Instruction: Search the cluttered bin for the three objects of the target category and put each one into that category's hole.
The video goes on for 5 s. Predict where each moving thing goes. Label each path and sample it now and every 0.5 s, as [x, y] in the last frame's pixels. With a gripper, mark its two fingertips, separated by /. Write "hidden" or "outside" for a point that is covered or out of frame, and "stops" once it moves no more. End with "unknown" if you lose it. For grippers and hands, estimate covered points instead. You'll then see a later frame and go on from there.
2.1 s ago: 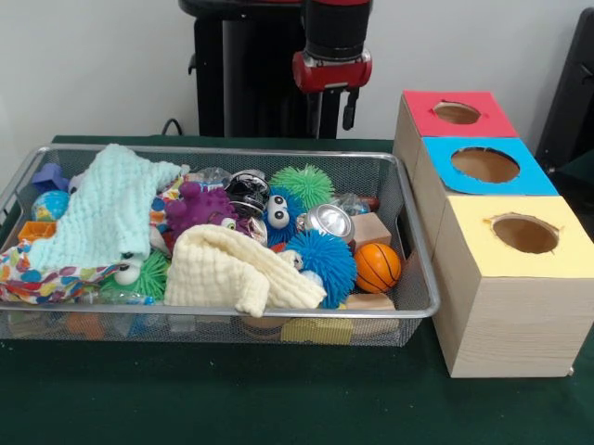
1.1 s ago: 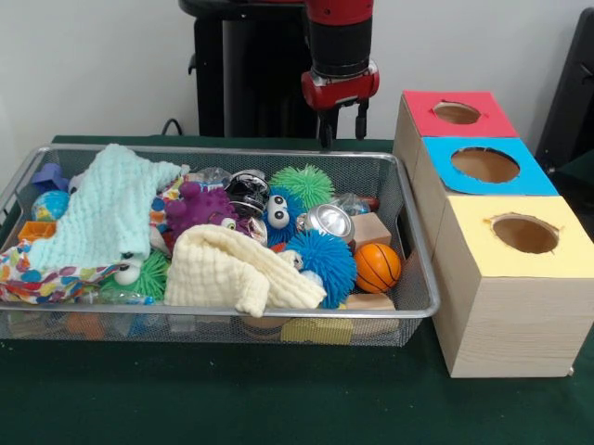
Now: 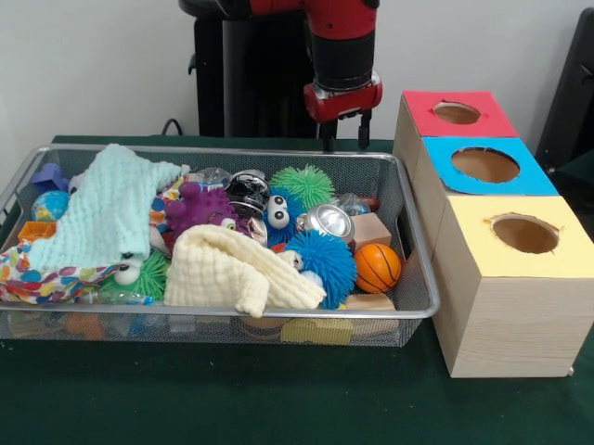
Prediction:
gripper: [358, 148]/[334, 156] [361, 148]/[338, 156] [357, 147]/[334, 155] [356, 143]/[332, 152] [357, 143]/[332, 152] [361, 157]/[333, 165] [360, 170]/[332, 178] [364, 189]/[337, 198] [364, 194]/[339, 204] [361, 195]/[337, 206] [358, 207]/[334, 217]

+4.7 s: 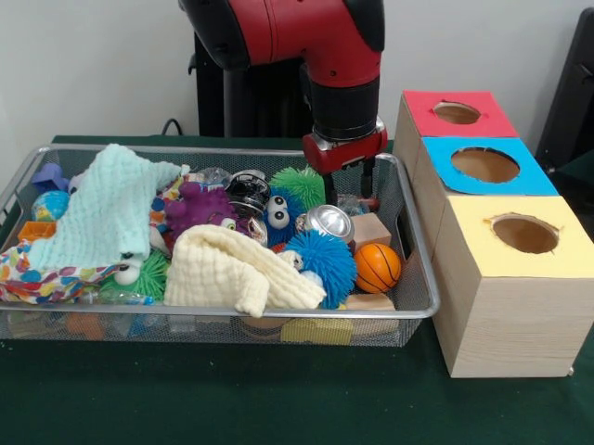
crushed clear plastic bottle: [348, 208] [348, 210] [348, 210] [347, 208] [344, 201] [338, 187] [339, 167] [364, 136] [431, 115] [467, 115] [478, 122]
gripper: [360, 198]/[336, 208] [359, 211]/[335, 222] [359, 214]/[339, 223] [358, 212]/[338, 220] [342, 204]/[342, 204] [337, 184]/[337, 184] [338, 160]/[338, 160] [364, 123]/[364, 123] [436, 103]/[435, 103] [476, 109]/[476, 109] [484, 119]/[484, 119]

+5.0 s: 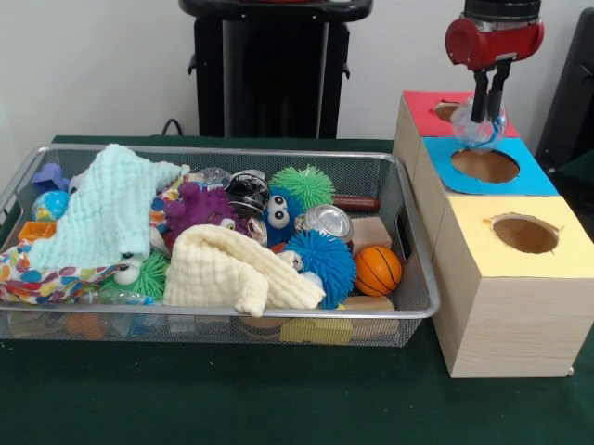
crushed clear plastic bottle: [479, 123] [485, 139] [489, 154] [489, 166] [492, 163] [496, 144] [496, 131] [491, 146] [485, 161] [481, 170] [478, 174]
gripper: [484, 119]/[484, 119] [488, 134]/[488, 134] [495, 153]/[495, 153] [498, 165]/[473, 171] [500, 162]/[474, 168] [505, 132]/[478, 137] [504, 117]/[475, 121] [497, 131]/[469, 135] [493, 159]/[465, 164] [484, 174]/[456, 180] [483, 175]/[456, 179]

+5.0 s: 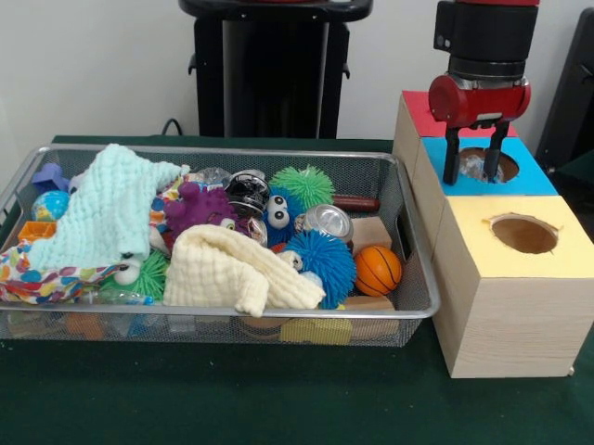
gripper: [481, 176]/[454, 181] [476, 179]/[450, 182] [473, 178]/[447, 181] [472, 178]/[446, 180] [471, 177]/[445, 179] [470, 169]/[444, 171] [460, 157]/[433, 157] [439, 153]/[407, 151] [393, 157]/[357, 154] [325, 158]/[286, 158] [302, 169]/[262, 171]

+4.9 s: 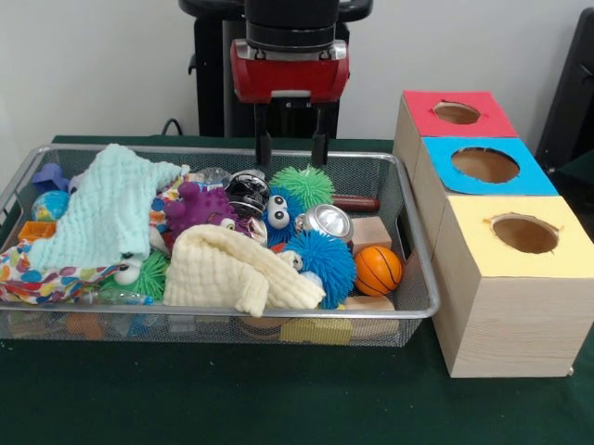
gripper: [305, 165]/[264, 167] [289, 179]/[247, 184] [275, 179]/[233, 189] [252, 200]/[207, 213] [225, 225]/[177, 239] [226, 245]/[177, 260] [223, 246]/[174, 261] [205, 247]/[154, 262] [200, 250]/[150, 267] [200, 253]/[152, 271] [196, 255]/[149, 272]

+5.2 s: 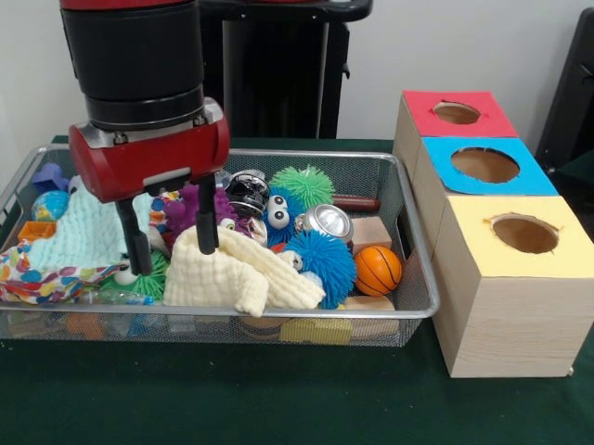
gripper: [196, 255]/[148, 272] [186, 257]/[139, 274] [170, 270]/[124, 287] [163, 287]/[121, 304] [149, 298]/[106, 314] [138, 299]/[94, 316] [127, 286]/[83, 302] [123, 281]/[78, 297] [123, 281]/[78, 297] [125, 281]/[82, 297] [135, 281]/[94, 297]

